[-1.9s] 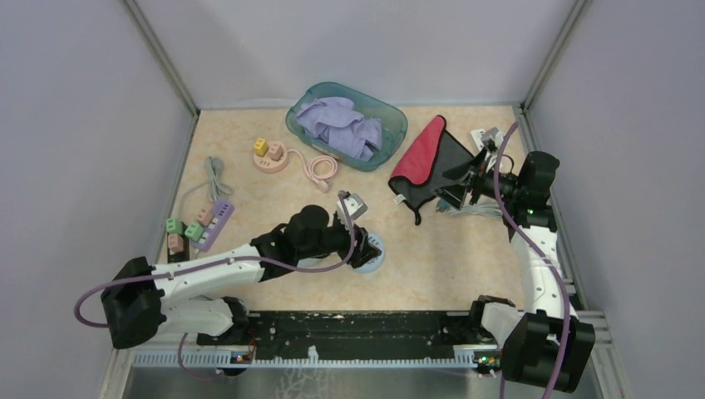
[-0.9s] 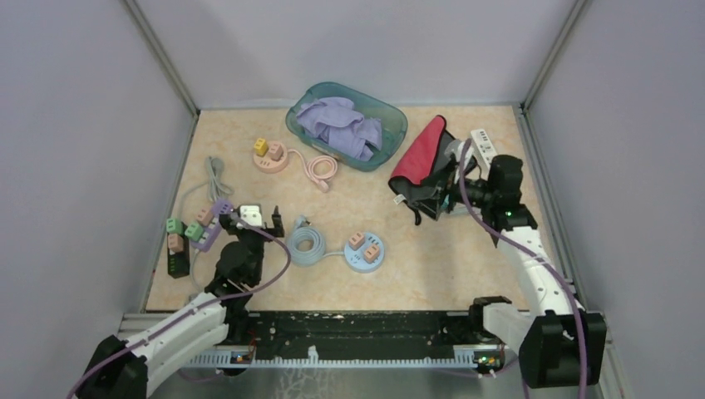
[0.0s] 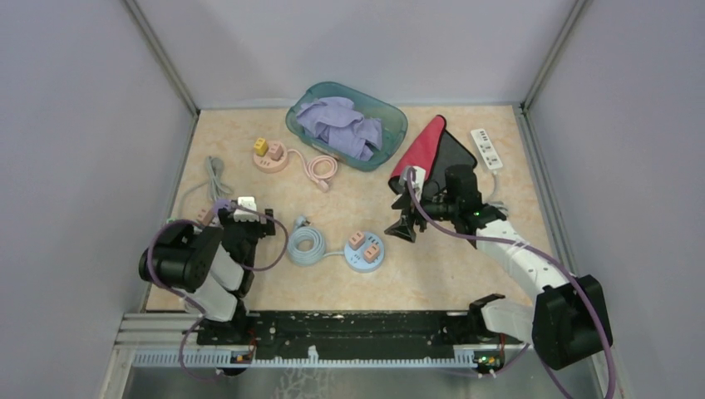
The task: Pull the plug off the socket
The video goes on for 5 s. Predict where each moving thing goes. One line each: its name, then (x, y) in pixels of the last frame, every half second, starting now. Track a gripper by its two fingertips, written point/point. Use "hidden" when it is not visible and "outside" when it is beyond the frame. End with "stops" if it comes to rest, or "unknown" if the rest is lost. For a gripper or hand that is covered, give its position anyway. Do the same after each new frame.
robot's left gripper: (238, 208)/(268, 208) (236, 188)/(265, 186) stops
robot's right gripper: (384, 230)/(391, 207) (383, 212)/(397, 193) (386, 206)/(405, 188) (389, 203)/(410, 188) (389, 201)/(410, 186) (388, 201)/(409, 186) (387, 203)/(408, 187) (387, 203)/(408, 187) (387, 203)/(408, 187) (380, 206)/(399, 187) (383, 247)/(375, 222)

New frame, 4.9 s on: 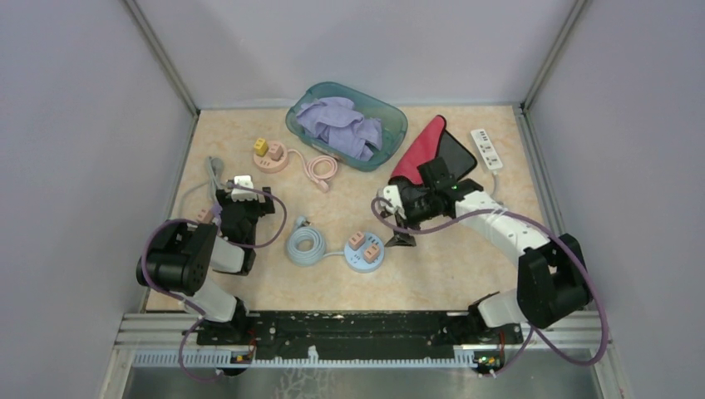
robot's left gripper: (236, 190)/(266, 188) (234, 180)/(265, 178) (244, 181)/(273, 182) (308, 220)/(323, 231) (337, 250)/(347, 269) (355, 246)/(363, 260) (359, 242)/(366, 252) (357, 236)/(367, 251) (365, 238)/(371, 247) stops
robot's right gripper: (383, 244)/(378, 219) (374, 255)/(364, 240) (373, 260)/(366, 250) (373, 260)/(367, 253) (377, 262)/(371, 255) stops

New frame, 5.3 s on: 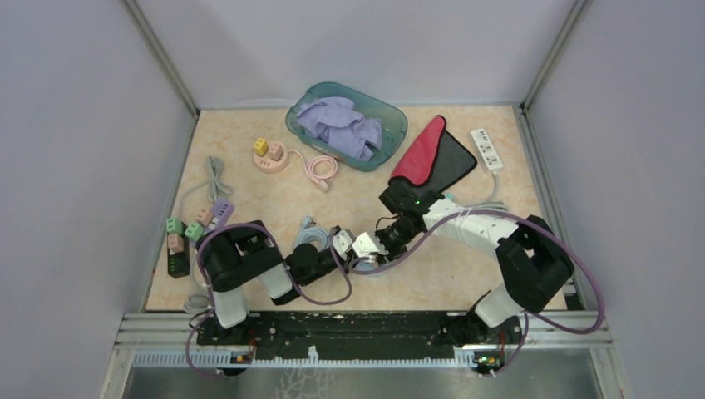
pink cube plug: hidden hidden (377, 259) (378, 261) (379, 262) (380, 261) (377, 263) (374, 263) (388, 247) (409, 218) (425, 192)
robot's right gripper: (377, 265)/(372, 258) (380, 264)/(375, 257) (378, 264)/(373, 257) (380, 267)/(375, 260) (378, 265)/(374, 257) (379, 267)/(374, 260) (378, 264)/(374, 257) (369, 276)/(364, 268) (385, 251)/(380, 243) (417, 208)/(417, 200) (425, 184)/(429, 178)

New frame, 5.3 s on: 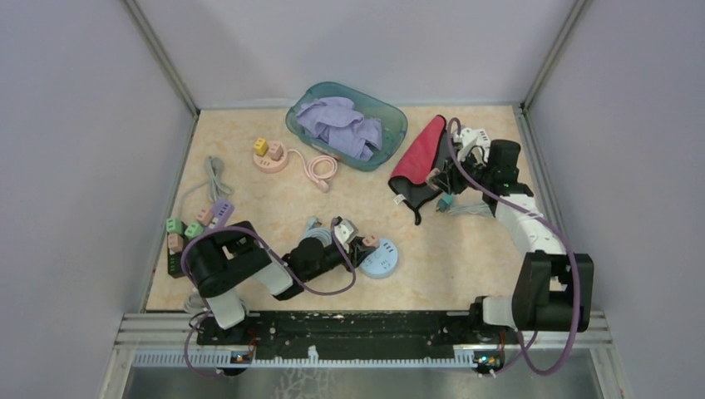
pink cube plug: (434, 177) (446, 184) (448, 185) (444, 180) (442, 179) (442, 179) (442, 179) hidden hidden hidden (442, 179)
robot's left gripper: (370, 242)/(375, 248) (370, 242)/(375, 248) (370, 242)/(375, 248) (368, 243)/(375, 252) (363, 240)/(375, 256) (354, 235)/(366, 251) (334, 244)/(348, 262) (330, 245)/(346, 262) stops
robot's right gripper: (431, 178)/(436, 174) (446, 182)/(453, 180) (448, 187)/(455, 186) (438, 186)/(456, 182) (429, 179)/(444, 166) (409, 227)/(409, 194) (393, 243)/(386, 209) (390, 249)/(382, 216) (388, 252)/(379, 220) (383, 258)/(371, 229) (376, 253)/(363, 226)

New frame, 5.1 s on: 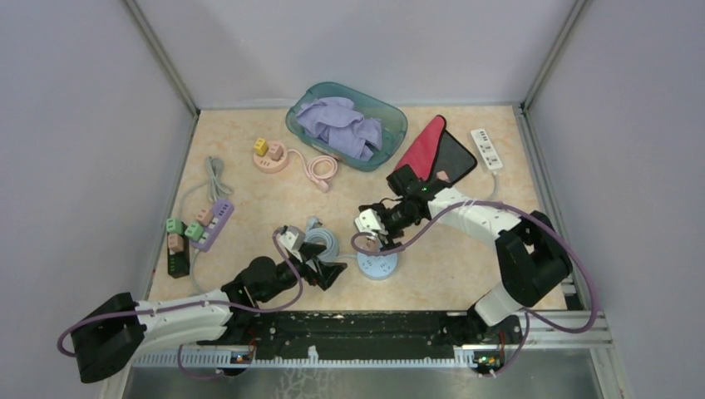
round blue power socket: (377, 259) (376, 260) (378, 259) (374, 253) (365, 249) (361, 251) (359, 254) stops
pink cube plug: (371, 246) hidden hidden (371, 236) (364, 234) (361, 236) stops
coiled light blue socket cable: (318, 241) (318, 240) (319, 239) (318, 229) (314, 221) (313, 219) stops
robot's left gripper: (326, 247)/(346, 263) (328, 248)/(347, 264) (332, 254)/(350, 266) (338, 260)/(350, 257) (343, 265)/(353, 256) (351, 264)/(357, 255) (351, 261)/(354, 256) stops
robot's right gripper: (375, 255)/(362, 229) (368, 249)/(365, 244) (370, 248)/(368, 241) (369, 237)/(368, 230) (360, 232)/(361, 226) (358, 234)/(359, 228) (357, 238)/(358, 232) (351, 237)/(352, 231) stops

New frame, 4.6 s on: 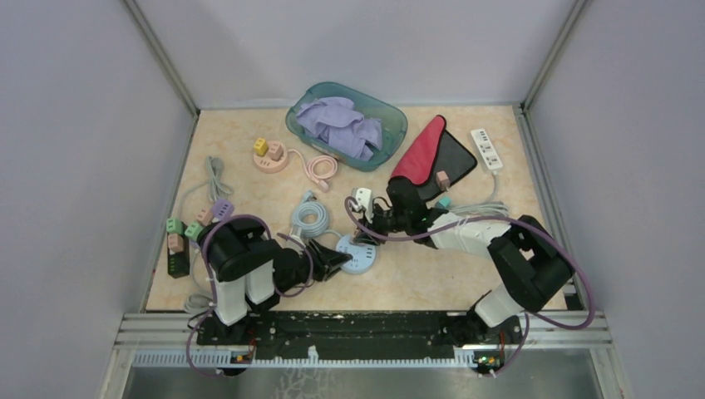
pink cube plug: (358, 237) (356, 237) (355, 238) (353, 238) (352, 236) (377, 203) (414, 183) (421, 188) (422, 188) hidden hidden
robot's right gripper: (354, 237)/(355, 231) (348, 239)/(350, 232) (355, 240)/(356, 233) (348, 238)/(350, 231) (346, 239)/(347, 233) (369, 203)/(372, 197) (412, 178)/(417, 174) (420, 185)/(425, 182) (417, 187)/(430, 180) (412, 179)/(425, 170) (397, 183)/(405, 168)

